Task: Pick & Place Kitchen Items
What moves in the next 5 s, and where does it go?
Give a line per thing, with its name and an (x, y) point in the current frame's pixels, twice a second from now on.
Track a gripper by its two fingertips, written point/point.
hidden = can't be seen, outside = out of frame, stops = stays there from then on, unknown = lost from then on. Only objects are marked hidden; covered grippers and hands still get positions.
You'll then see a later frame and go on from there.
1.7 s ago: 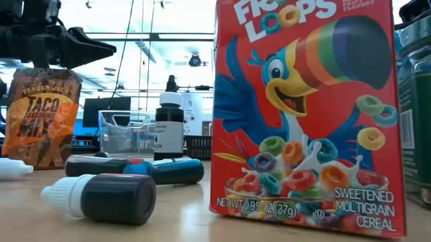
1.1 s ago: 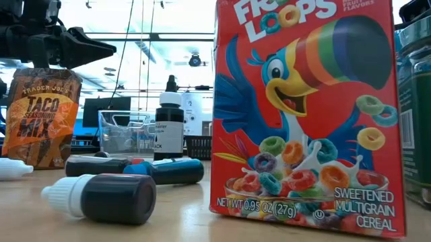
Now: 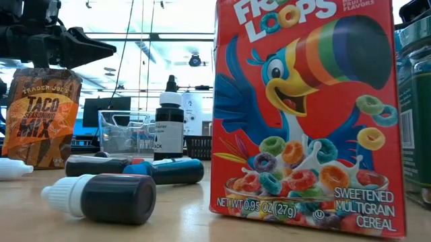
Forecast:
robot's left gripper: (116, 50)/(113, 52) (116, 50)/(113, 52) (116, 50)/(113, 52) (116, 50)/(113, 52) (116, 50)/(113, 52) (116, 50)/(113, 51) (114, 49)/(109, 43) (106, 18)/(95, 4) outside (138, 15)/(133, 6) (139, 19)/(135, 14)
robot's right gripper: (370, 27)/(354, 37) (370, 27)/(354, 37) (370, 27)/(354, 37) (370, 27)/(354, 37) (370, 27)/(354, 37) outside/(356, 9) outside outside/(348, 9) outside outside outside

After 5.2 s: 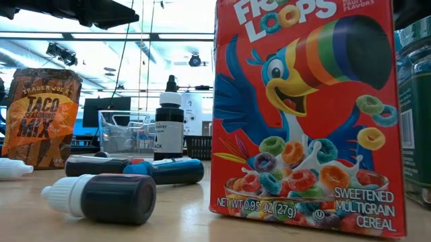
robot's left gripper: (139, 18)/(135, 14) (139, 17)/(135, 14) (138, 15)/(132, 6) (143, 15)/(133, 2) (151, 18)/(143, 6) (138, 47)/(129, 36) (106, 64)/(94, 51) (79, 78)/(62, 60) (72, 83)/(54, 68) (71, 95)/(54, 84) (65, 117)/(46, 111)
robot's right gripper: outside (242, 9)/(244, 18) outside outside/(220, 0) outside/(217, 5) (214, 1)/(217, 8) (214, 3)/(217, 11) (214, 3)/(217, 12) stops

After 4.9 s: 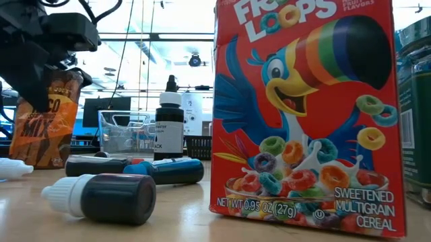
orange taco seasoning packet: (45, 119) (59, 113) (82, 75) (108, 38) (130, 32) (143, 51) (145, 91) (144, 125) (142, 134) stops
robot's left gripper: (66, 117)/(46, 111) (58, 114)/(55, 114) (82, 80)/(81, 80) (104, 27)/(104, 27) (131, 24)/(131, 24) (142, 47)/(142, 47) (148, 88)/(148, 88) (145, 128)/(145, 128) (140, 130)/(141, 130) (138, 112)/(140, 113) (154, 44)/(154, 41)
robot's right gripper: (214, 6)/(217, 15) (214, 6)/(217, 14) (214, 6)/(217, 14) (214, 6)/(217, 14) (214, 6)/(217, 14) (214, 6)/(217, 14) (214, 6)/(217, 14) (214, 6)/(217, 15) (214, 16)/(217, 24) (215, 24)/(218, 34) (216, 23)/(218, 34)

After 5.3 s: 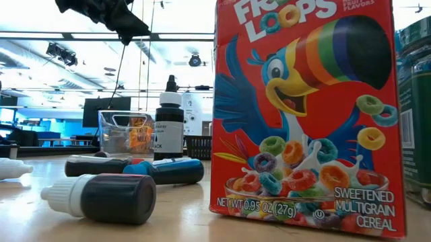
seasoning jar with white label: hidden hidden hidden hidden hidden hidden hidden hidden (3, 82) (89, 46) (143, 46)
robot's left gripper: (150, 34)/(148, 29) (145, 25)/(140, 19) outside outside outside outside outside outside (6, 14)/outside outside (155, 32)/(150, 27)
robot's right gripper: (215, 16)/(217, 27) (216, 18)/(217, 29) (216, 20)/(218, 31) (216, 19)/(217, 29) (215, 10)/(215, 15) (214, 4)/(215, 8) outside/(215, 3) stops

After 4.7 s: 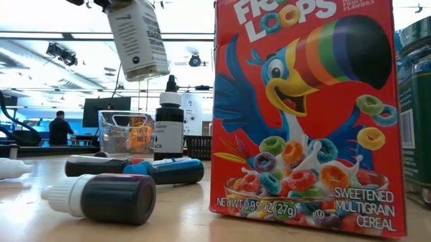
seasoning jar with white label: (137, 34) (148, 54) (154, 88) (158, 122) (156, 133) stops
robot's left gripper: (153, 7)/outside (157, 41)/(157, 40) (159, 74)/(167, 73) (163, 114)/(173, 115) (157, 123)/(169, 125) (159, 118)/(173, 122) (166, 71)/(178, 67) (159, 31)/(161, 16) (159, 44)/(153, 25) (157, 44)/(148, 25) (158, 40)/(149, 21)
robot's right gripper: outside/(215, 4) outside/(215, 4) outside/(215, 2) outside/(215, 3) outside/(215, 2) outside/(215, 1) outside/(215, 6) (215, 3)/(215, 16) outside/(216, 8) outside outside

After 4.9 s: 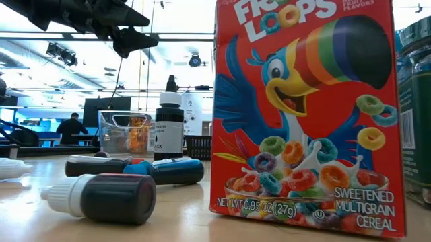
robot's left gripper: (158, 42)/(149, 22) (159, 38)/(150, 20) (163, 25)/(162, 12) (163, 25)/(163, 14) (163, 26)/(163, 15) (164, 22)/(161, 10) stops
robot's right gripper: outside outside (338, 9)/(324, 42) (414, 45)/(391, 74) outside/(428, 95) outside outside outside outside outside (329, 44)/(335, 58)

